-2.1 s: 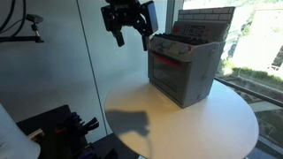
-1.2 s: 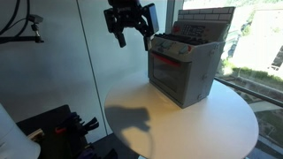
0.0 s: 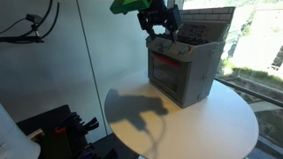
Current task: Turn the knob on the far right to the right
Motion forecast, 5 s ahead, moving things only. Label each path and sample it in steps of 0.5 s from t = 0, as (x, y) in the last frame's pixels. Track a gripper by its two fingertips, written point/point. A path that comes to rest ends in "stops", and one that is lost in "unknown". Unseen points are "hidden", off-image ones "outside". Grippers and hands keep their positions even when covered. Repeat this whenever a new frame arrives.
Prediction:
gripper: (174, 42)/(155, 40) (177, 46)/(159, 43) (177, 46)/(159, 43) (180, 44)/(164, 41) (184, 47)/(169, 42) (185, 46)/(172, 40) (187, 47)/(174, 41) (186, 48)/(177, 44) (186, 47)/(184, 46) stops

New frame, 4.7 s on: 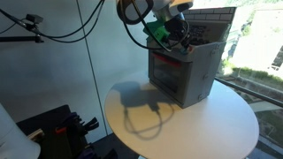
gripper: (186, 47)/(185, 46) (187, 48)/(185, 46) (186, 48)/(186, 46) (186, 48)/(186, 46) (189, 43)/(189, 37) (191, 32)/(190, 15) (182, 31)/(179, 16) (169, 37)/(166, 23) (156, 36)/(152, 25) (142, 33)/(137, 25) (129, 29)/(124, 23)

